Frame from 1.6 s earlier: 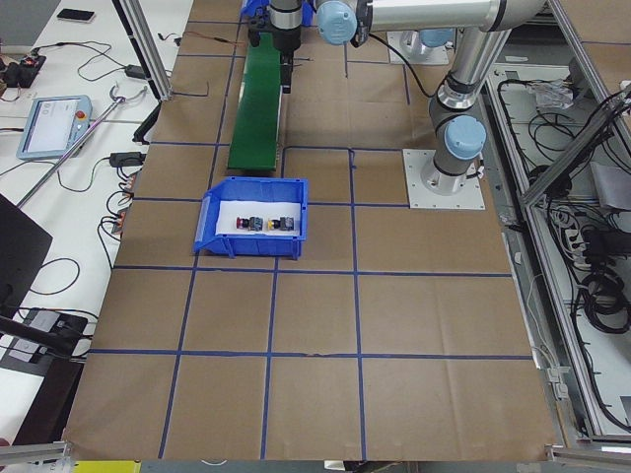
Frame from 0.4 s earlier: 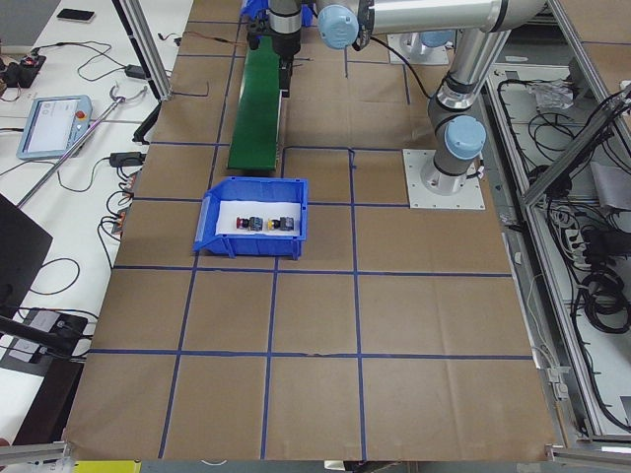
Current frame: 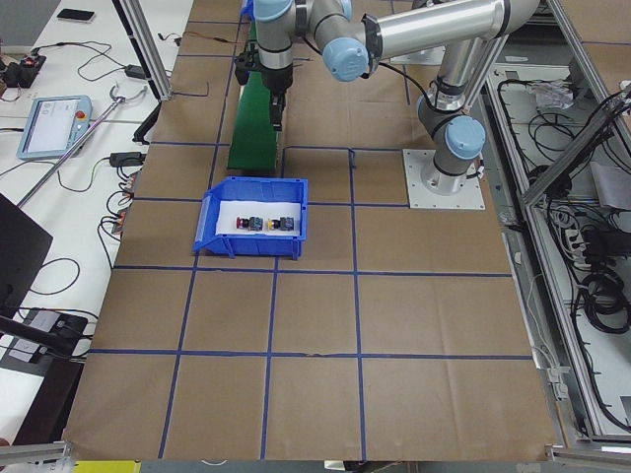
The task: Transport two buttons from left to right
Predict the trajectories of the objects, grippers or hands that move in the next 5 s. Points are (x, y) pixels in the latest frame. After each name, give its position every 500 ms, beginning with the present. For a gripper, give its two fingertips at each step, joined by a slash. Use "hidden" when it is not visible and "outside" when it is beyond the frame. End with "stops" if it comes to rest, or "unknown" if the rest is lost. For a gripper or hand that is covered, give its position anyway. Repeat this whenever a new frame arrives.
yellow push button: (281, 224) (281, 224) (281, 224) (281, 224) (281, 224) (280, 224) (279, 224) (278, 224) (267, 205) (257, 184) (251, 156)
robot's left gripper: (278, 130)/(282, 108) (277, 182)/(280, 156) (272, 203)/(276, 177) (275, 217)/(278, 192) (282, 228)/(284, 204) (284, 233)/(285, 209) (282, 234)/(283, 213) (278, 229)/(279, 219) (267, 215)/(268, 203) (258, 189)/(260, 177) (247, 148)/(250, 138)

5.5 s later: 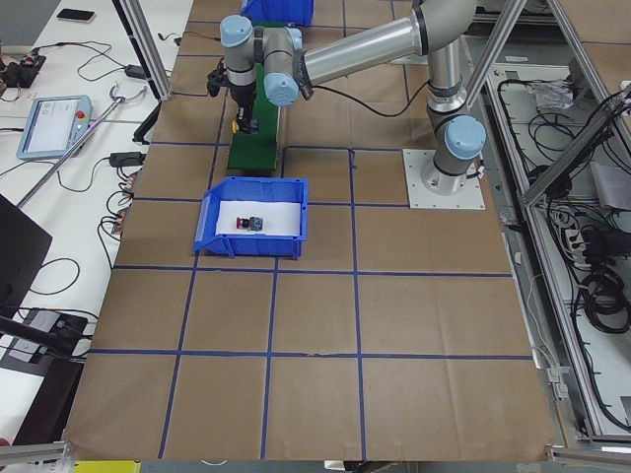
yellow push button: (246, 126) (247, 126) (248, 127) (249, 127) (250, 122) (250, 118) (251, 114) (251, 110) hidden hidden hidden
robot's left gripper: (248, 133)/(250, 124) (248, 133)/(251, 125) (249, 134)/(251, 126) (245, 133)/(251, 116) (250, 122)/(255, 103) (254, 117)/(258, 97) (243, 138)/(248, 116) (245, 178)/(252, 153) (245, 204)/(252, 179) (248, 219)/(254, 194) (249, 222)/(255, 198)

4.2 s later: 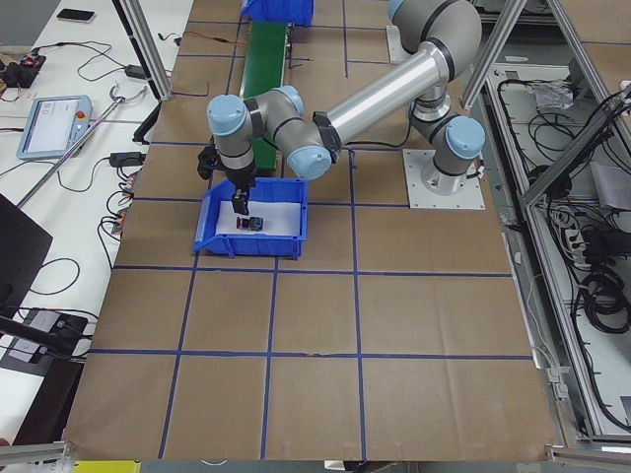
yellow push button: hidden hidden hidden (253, 91) (254, 88) (255, 85) (256, 81) (256, 77) hidden hidden hidden
red push button: (249, 224) (249, 224) (249, 224) (249, 223) (248, 221) (246, 219) (245, 211) (243, 195) (241, 178) (239, 161) (243, 144)
robot's left gripper: (246, 213)/(252, 188) (249, 221)/(255, 196) (250, 225)/(256, 201) (250, 233)/(255, 210) (247, 233)/(252, 213) (244, 227)/(247, 217) (241, 217)/(244, 206) (239, 203)/(242, 191) (237, 196)/(240, 185) (236, 170)/(238, 159) (240, 136)/(240, 126)

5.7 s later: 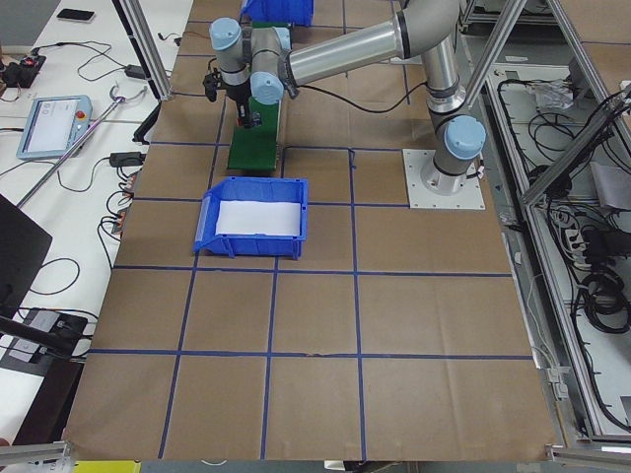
red push button: (249, 120) (251, 126) (252, 129) (253, 125) (254, 121) (254, 116) (255, 112) (256, 108) (256, 104) (256, 99) (257, 95)
robot's left gripper: (248, 127)/(248, 119) (250, 138)/(250, 129) (250, 137)/(248, 119) (254, 121)/(253, 101) (270, 99)/(271, 79) (286, 86)/(288, 66) (289, 85)/(291, 65) stops
robot's right gripper: outside outside (286, 10)/outside (272, 25)/(273, 13) (268, 37)/(270, 27) (264, 39)/(266, 29) (261, 48)/(263, 38) (262, 46)/(263, 40) (256, 9)/(258, 2) outside outside

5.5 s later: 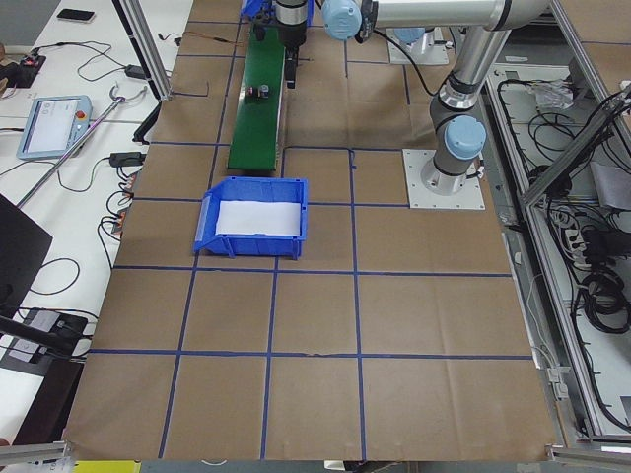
red push button: (257, 91) (258, 87) (259, 83) (260, 79) (260, 75) (261, 71) (261, 67) (262, 63) (262, 60) (262, 56) (263, 52)
robot's right gripper: outside (298, 5)/(299, 1) (301, 8)/(302, 3) (299, 7)/outside outside outside outside (276, 1)/outside (275, 10)/outside (272, 20)/(274, 8) (265, 30)/(269, 18)

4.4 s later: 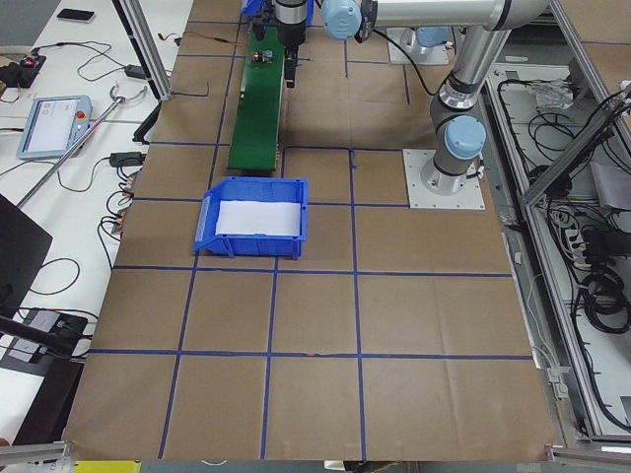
robot's right gripper: (274, 17)/(277, 5) (267, 27)/(270, 15) (259, 36)/(263, 26) (259, 45)/(263, 34) (266, 50)/(269, 39) (266, 40)/(267, 34) (263, 3)/outside outside outside outside (276, 4)/outside

